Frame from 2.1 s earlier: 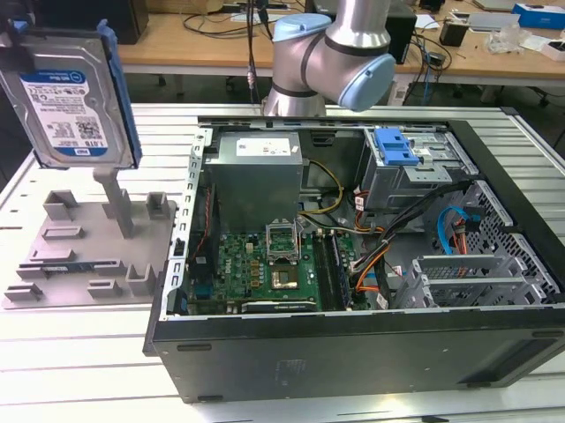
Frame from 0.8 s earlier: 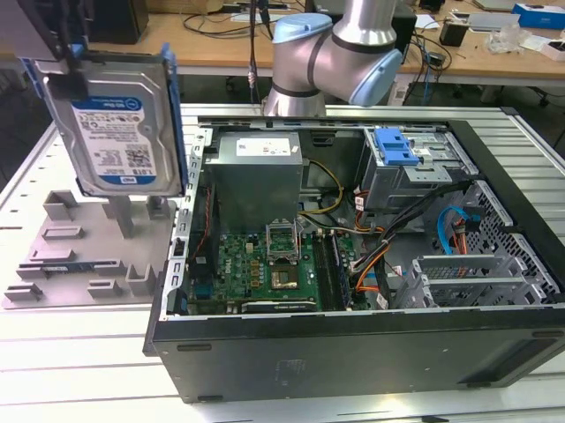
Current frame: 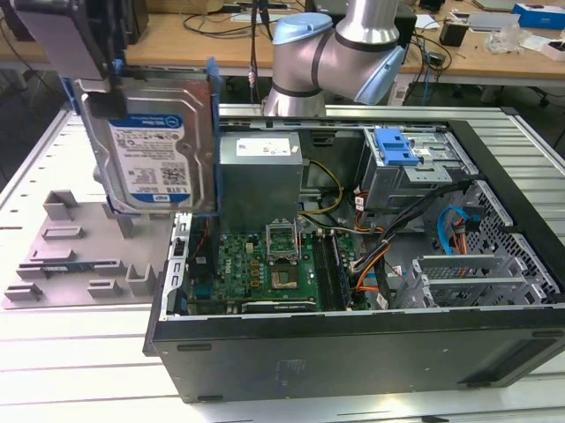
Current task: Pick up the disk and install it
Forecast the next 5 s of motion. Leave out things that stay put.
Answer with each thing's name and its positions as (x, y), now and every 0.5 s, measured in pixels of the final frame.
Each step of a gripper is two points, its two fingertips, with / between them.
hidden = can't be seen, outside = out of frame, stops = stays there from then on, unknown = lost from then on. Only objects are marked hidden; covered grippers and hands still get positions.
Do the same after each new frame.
hard drive in blue caddy: (148, 140) (177, 149) (207, 155) (250, 162) (292, 167) (332, 170) (373, 173) (385, 174) (387, 174) (387, 173) (390, 170)
gripper: (112, 95)/(103, 113) (140, 103)/(133, 121) (174, 109)/(169, 128) (215, 116)/(213, 136) (255, 121)/(257, 142) (297, 125)/(302, 146) (350, 129)/(358, 150) (353, 129)/(362, 151) stops

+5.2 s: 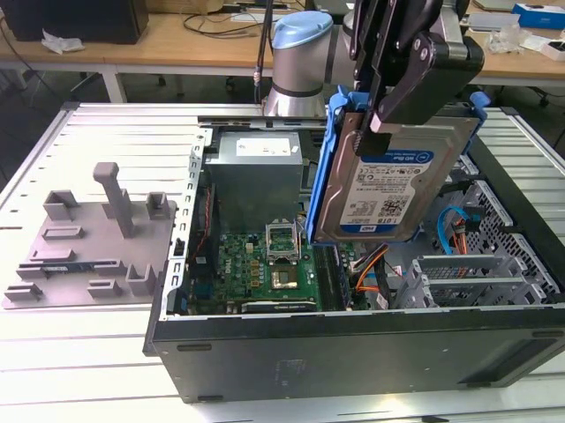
hard drive in blue caddy: (391, 169) (393, 170) (394, 170) (395, 171) (397, 172) (412, 173) (431, 175) (450, 176) (469, 178) (488, 179) (508, 179)
gripper: (357, 126)/(365, 148) (358, 127)/(367, 149) (362, 130)/(371, 151) (362, 130)/(371, 152) (362, 130)/(371, 152) (372, 131)/(381, 153) (388, 133)/(399, 155) (411, 135)/(423, 158) (439, 137)/(454, 160) (464, 139)/(480, 161) (487, 139)/(504, 162)

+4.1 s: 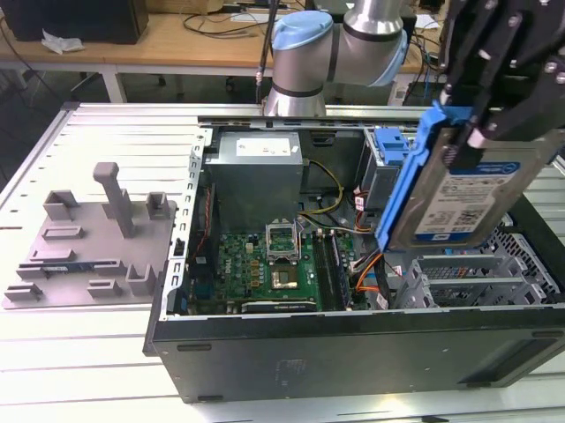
hard drive in blue caddy: (472, 178) (492, 179) (512, 179) (522, 180) (525, 181) (526, 183) (526, 185) (525, 187) (524, 190) (522, 193) (520, 195)
gripper: (444, 138)/(459, 160) (469, 139)/(485, 161) (492, 139)/(509, 162) (506, 140)/(525, 162) (506, 140)/(525, 163) (507, 142)/(525, 164) (507, 144)/(525, 166) (506, 146)/(525, 169) (504, 150)/(522, 173) (503, 154)/(521, 176) (502, 157)/(520, 179)

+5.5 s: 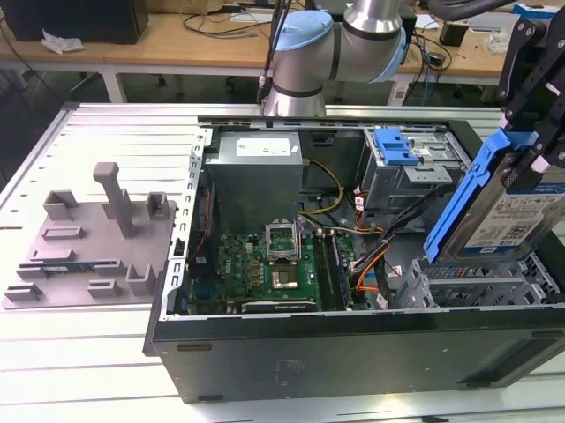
hard drive in blue caddy: (519, 197) (517, 200) (515, 202) (513, 204) (511, 206) (510, 209) (508, 212) (507, 214) (504, 219) (501, 223) (499, 226)
gripper: (501, 159)/(518, 182) (499, 162)/(516, 184) (498, 164)/(514, 187) (496, 167)/(513, 189) (496, 169)/(512, 191) (496, 171)/(512, 194) (496, 174)/(512, 197) (495, 177)/(511, 200) (492, 182)/(508, 205) (489, 187)/(504, 210) (487, 190)/(502, 213)

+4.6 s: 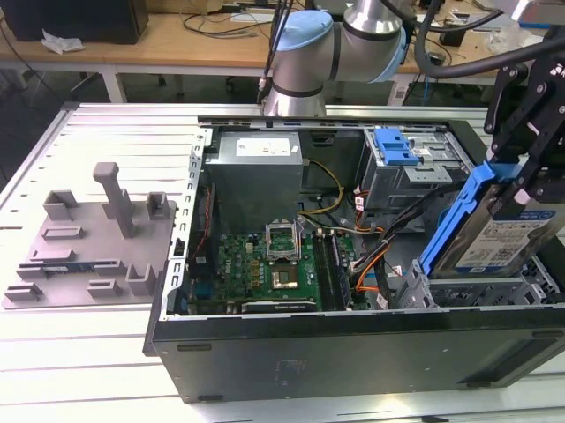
hard drive in blue caddy: (501, 224) (498, 226) (496, 229) (494, 232) (486, 241) (475, 255) (463, 270) (451, 284) (444, 293) stops
gripper: (489, 188)/(503, 211) (487, 191)/(502, 213) (486, 194)/(500, 217) (484, 198)/(499, 221) (483, 201)/(497, 224) (481, 206)/(495, 229) (480, 208)/(494, 232) (479, 205)/(496, 235) (479, 205)/(496, 235) (479, 205)/(496, 235) (472, 195)/(489, 223)

